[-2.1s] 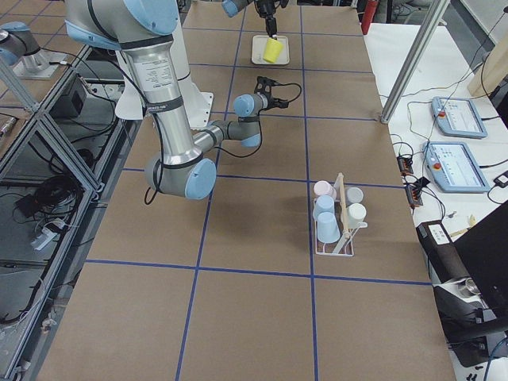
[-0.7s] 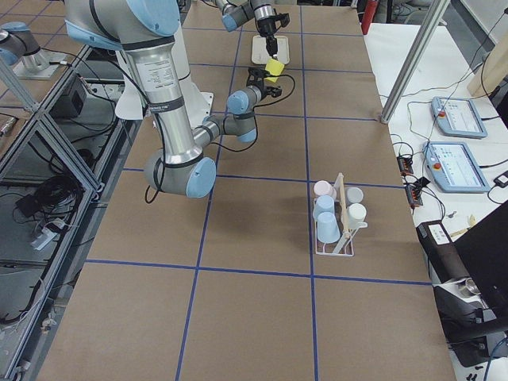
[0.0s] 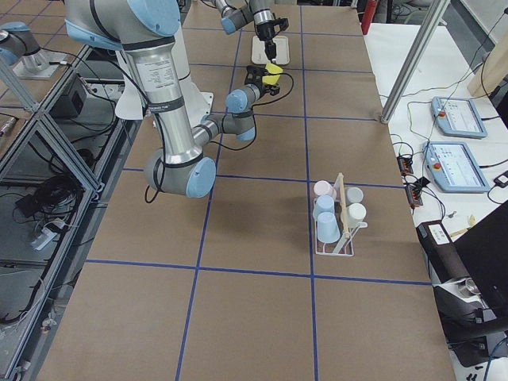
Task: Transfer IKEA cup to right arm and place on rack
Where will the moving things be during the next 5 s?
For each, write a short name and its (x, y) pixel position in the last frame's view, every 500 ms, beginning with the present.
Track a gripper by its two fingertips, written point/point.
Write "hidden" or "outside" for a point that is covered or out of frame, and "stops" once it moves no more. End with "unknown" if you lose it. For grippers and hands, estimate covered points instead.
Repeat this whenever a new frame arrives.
yellow cup: (272, 74) (272, 74) (272, 74) (271, 74) (270, 74) (276, 78) (290, 88) (304, 97) (320, 118) (337, 144) (355, 170)
robot's left gripper: (276, 69)/(276, 69) (275, 69)/(276, 69) (275, 69)/(275, 69) (275, 69)/(275, 69) (275, 68)/(275, 68) (273, 62)/(276, 60) (271, 50)/(272, 52) (273, 39)/(271, 44) (279, 28)/(275, 36) stops
robot's right gripper: (261, 81)/(277, 85) (262, 82)/(276, 86) (261, 80)/(276, 85) (262, 80)/(276, 84) (262, 80)/(274, 84) (263, 84)/(275, 87) (271, 88)/(283, 92) (291, 103)/(304, 104) (319, 137)/(335, 133) (341, 171)/(360, 162) (352, 187)/(371, 175)

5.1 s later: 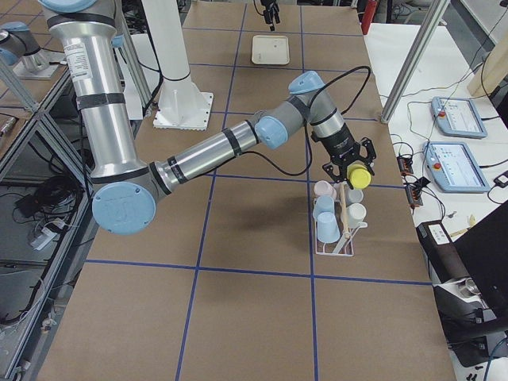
yellow cup: (358, 175) (360, 183) (361, 194) (362, 210) (366, 212) (370, 213) (372, 217) (373, 221) stops
robot's right gripper: (353, 188)/(371, 176) (356, 194)/(374, 181) (356, 207)/(375, 195) (356, 217)/(373, 205) (358, 212)/(372, 199) (370, 217)/(383, 204) (373, 230)/(386, 218) stops

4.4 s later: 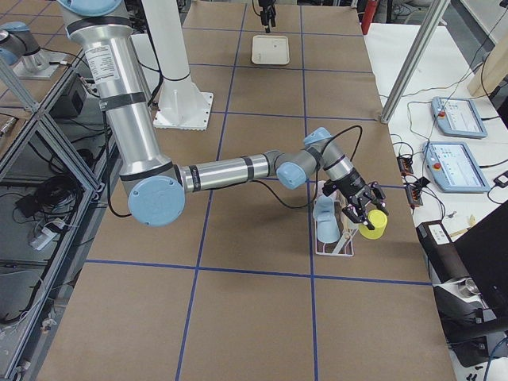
yellow cup: (373, 224) (372, 224) (371, 225) (370, 225) (368, 225) (367, 226) (366, 226) (365, 228) (362, 231) stops
robot's right gripper: (374, 229)/(386, 217) (373, 230)/(385, 217) (372, 230)/(384, 217) (370, 229)/(382, 217) (369, 230)/(381, 218) (367, 229)/(379, 217) (366, 231)/(377, 219) (365, 230)/(377, 218) (361, 229)/(378, 212) (363, 222)/(379, 204) (363, 221)/(384, 202)

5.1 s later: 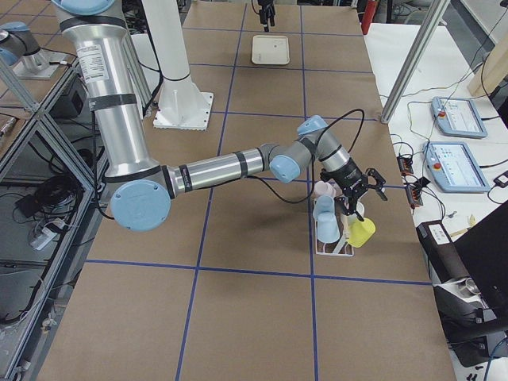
robot's left gripper: (274, 28)/(268, 33) (274, 27)/(269, 33) (275, 26)/(270, 32) (283, 15)/(277, 22) outside outside outside stops
robot's right gripper: (358, 223)/(381, 205) (317, 220)/(345, 219) (284, 216)/(297, 236) (261, 226)/(263, 253) (250, 239)/(247, 266) (250, 241)/(247, 268) (253, 239)/(250, 266) stops

